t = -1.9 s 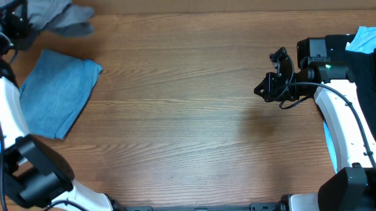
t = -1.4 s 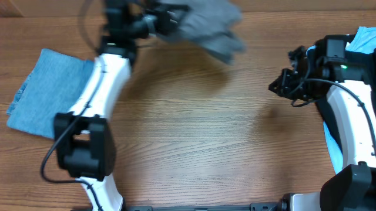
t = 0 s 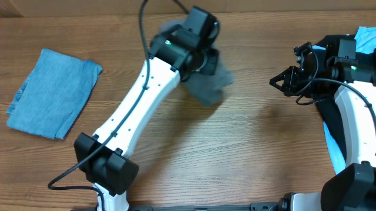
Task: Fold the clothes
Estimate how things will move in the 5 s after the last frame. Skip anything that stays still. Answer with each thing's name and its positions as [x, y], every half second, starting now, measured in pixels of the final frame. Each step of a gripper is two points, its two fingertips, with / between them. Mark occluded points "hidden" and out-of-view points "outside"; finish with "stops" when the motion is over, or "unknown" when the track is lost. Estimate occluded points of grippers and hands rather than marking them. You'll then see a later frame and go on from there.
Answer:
grey folded shorts: [197, 63] [203, 100] [206, 122] [206, 123] [206, 123] [206, 123] [201, 111] stops
robot's left gripper: [209, 60]/[211, 60] [227, 105]/[229, 106] [169, 117]/[195, 126] [155, 79]/[185, 78] [165, 91]/[190, 88] [177, 88]/[193, 86] [186, 66]/[197, 68] [178, 69]/[179, 69] [182, 105]/[182, 105] [173, 111]/[173, 111] [202, 112]/[202, 112]
robot's right gripper: [270, 83]/[270, 83] [279, 84]/[279, 84] [279, 84]/[279, 84] [243, 99]/[243, 99] [227, 126]/[227, 126] [227, 134]/[228, 134] stops

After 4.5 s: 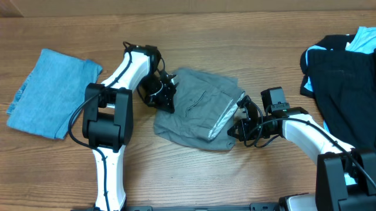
grey folded shorts: [199, 109] [199, 109] [198, 110] [197, 110] [197, 110] [197, 110] [197, 110] [199, 109] [206, 107] stops
robot's left gripper: [173, 111]/[173, 111] [202, 112]/[202, 112] [211, 143]/[211, 143] [186, 100]/[199, 102] [129, 96]/[158, 92] [125, 96]/[154, 91] stops
robot's right gripper: [228, 134]/[228, 134] [229, 133]/[229, 133] [226, 109]/[236, 108] [229, 107]/[241, 108] [227, 105]/[234, 107] [225, 105]/[232, 108] [221, 100]/[227, 102] [228, 94]/[228, 94] [230, 92]/[241, 92] [224, 99]/[225, 99] [211, 136]/[211, 136]

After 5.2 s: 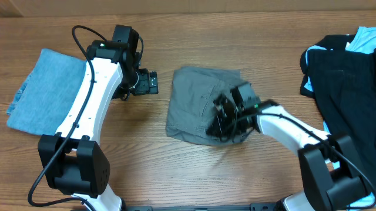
robot's left gripper: [125, 96]/[154, 91] [125, 95]/[154, 91] [125, 96]/[154, 91] [125, 96]/[154, 91] [125, 96]/[154, 91] [125, 96]/[154, 91] [125, 96]/[154, 91] [128, 79]/[156, 75] [69, 92]/[69, 92] [54, 89]/[54, 89] [71, 87]/[71, 87]
robot's right gripper: [207, 134]/[207, 134] [180, 89]/[180, 89] [173, 129]/[173, 129] [168, 82]/[168, 82] [177, 96]/[177, 96] [204, 71]/[206, 71] [220, 44]/[237, 49] [292, 26]/[311, 38] [294, 27]/[315, 39] stops

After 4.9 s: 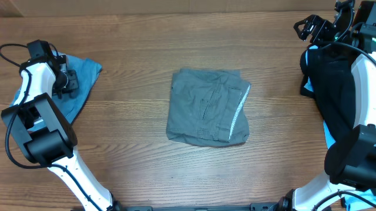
grey folded shorts: [207, 108] [207, 108] [207, 108] [207, 108] [207, 108] [207, 108] [207, 108] [207, 108] [207, 108] [206, 108] [190, 104]
blue folded jeans: [54, 94] [50, 88] [50, 88] [48, 88] [48, 88] [43, 90] stops
robot's left gripper: [72, 90]/[72, 90] [63, 81]/[64, 81] [93, 63]/[93, 63] [96, 73]/[96, 73] [89, 74]/[89, 74] [79, 75]/[79, 75] [113, 48]/[113, 48] [222, 74]/[222, 74] [253, 121]/[253, 121] [236, 139]/[236, 139] [200, 146]/[200, 146]

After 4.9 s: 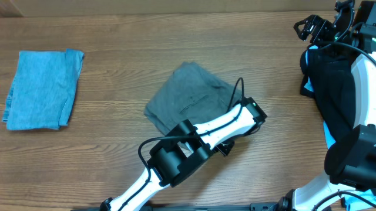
grey folded shorts: [193, 105] [171, 93] [164, 89] [166, 89] [168, 87] [169, 85] stops
robot's left gripper: [202, 148]/[202, 148] [172, 132]/[172, 132] [170, 110]/[170, 110] [123, 114]/[123, 114] [128, 107]/[128, 107] [128, 83]/[128, 83] [132, 78]/[132, 78] [116, 82]/[138, 78] [141, 108]/[165, 100] [138, 107]/[161, 94] [133, 112]/[154, 97]

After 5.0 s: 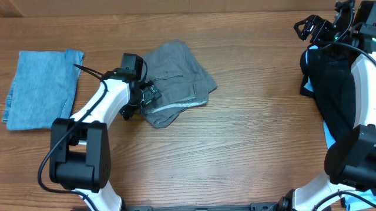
grey folded shorts: [171, 83] [172, 83] [172, 83] [172, 81] [161, 79] [118, 77] [79, 73] [60, 68] [45, 65] [39, 72] [36, 76]
robot's left gripper: [133, 112]/[154, 97] [139, 112]/[158, 99] [150, 105]/[156, 100] [152, 101]/[153, 101] [136, 82]/[137, 82] [94, 77]/[95, 77] [54, 70]/[55, 70] [11, 69]/[13, 69] [13, 72]/[14, 72] [1, 83]/[3, 83] outside/[8, 86]

